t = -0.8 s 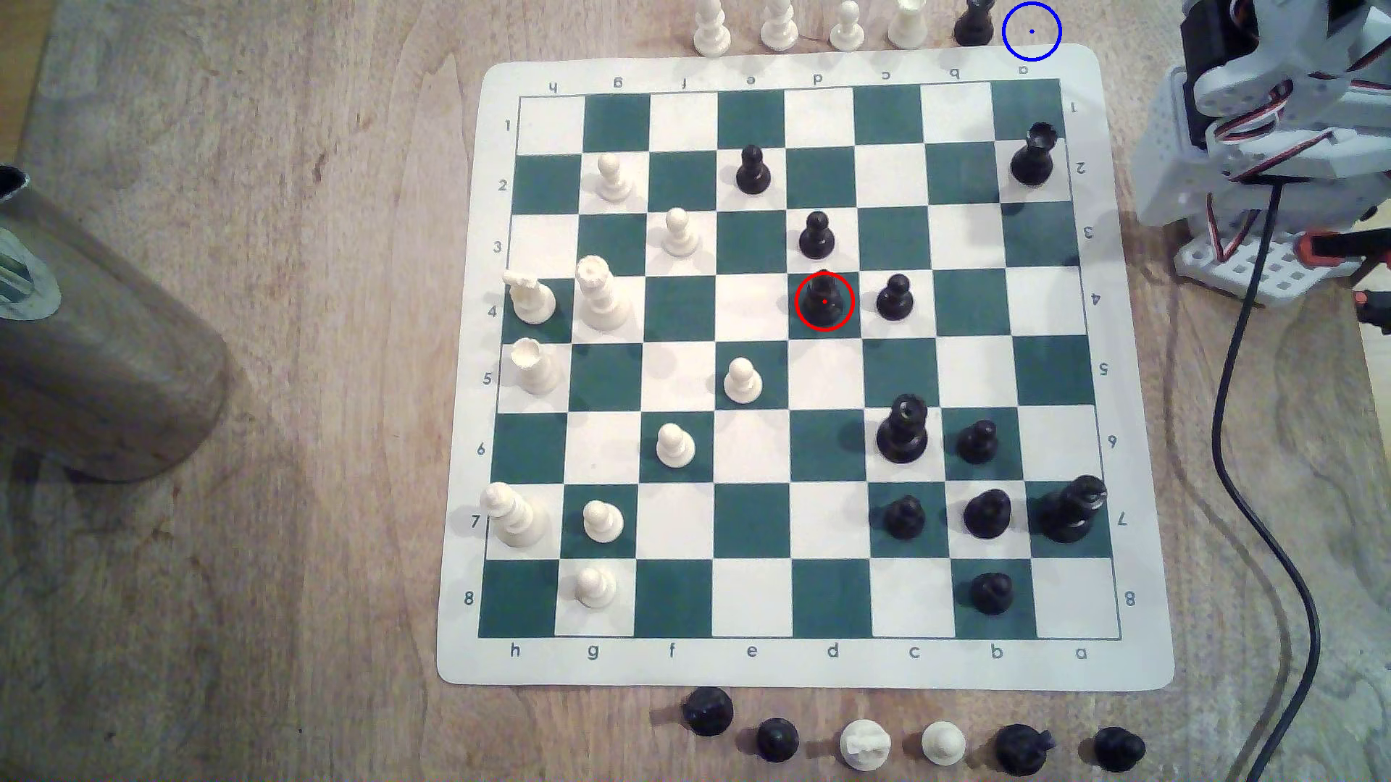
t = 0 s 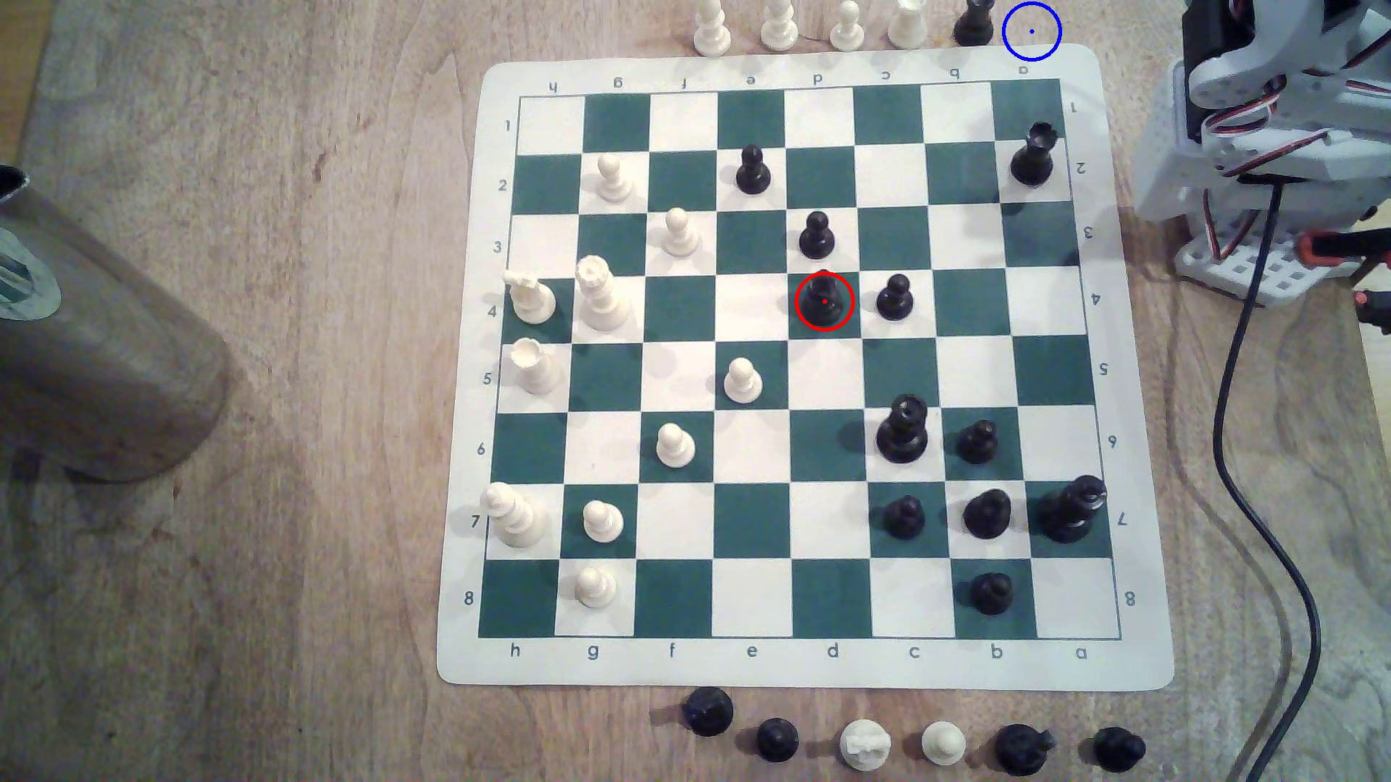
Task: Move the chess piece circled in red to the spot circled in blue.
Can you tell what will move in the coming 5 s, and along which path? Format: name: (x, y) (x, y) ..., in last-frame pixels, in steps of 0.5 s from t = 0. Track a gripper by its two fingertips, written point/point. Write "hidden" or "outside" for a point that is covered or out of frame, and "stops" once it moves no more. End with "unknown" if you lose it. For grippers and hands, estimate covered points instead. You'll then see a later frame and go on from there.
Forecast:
black pawn: (822, 300) (822, 300) (822, 300) (822, 300) (822, 300) (822, 300) (822, 300) (817, 290) (794, 244) (776, 130) hidden
white gripper with red fingertips: outside outside (841, 137)/(832, 109) (837, 186)/(827, 161) (830, 268)/(817, 248) (826, 301)/(814, 280) (824, 316)/(814, 295) (821, 300)/(812, 283) (797, 248)/(789, 233) (778, 132)/(769, 122) outside

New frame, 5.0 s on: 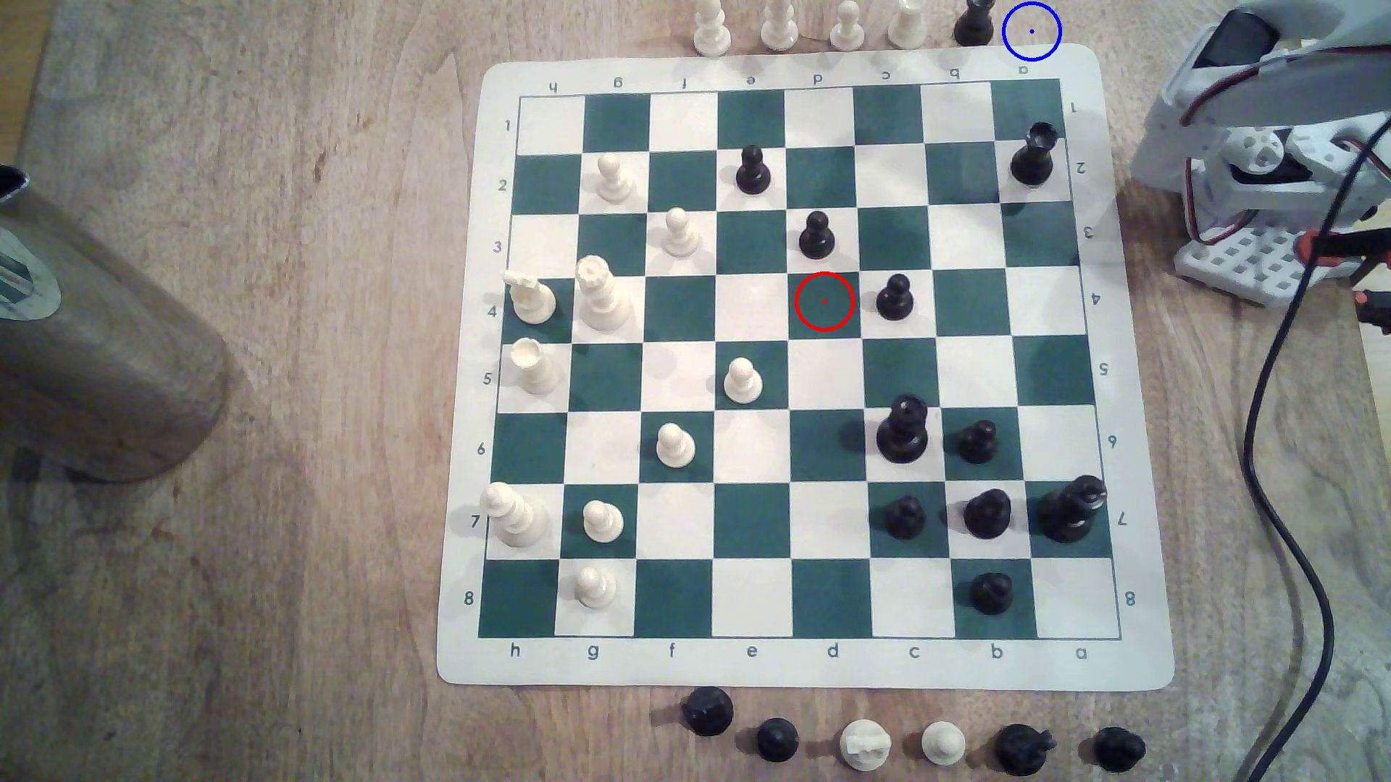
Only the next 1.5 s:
black pawn: hidden (1041, 2) (1037, 18) (1035, 30)

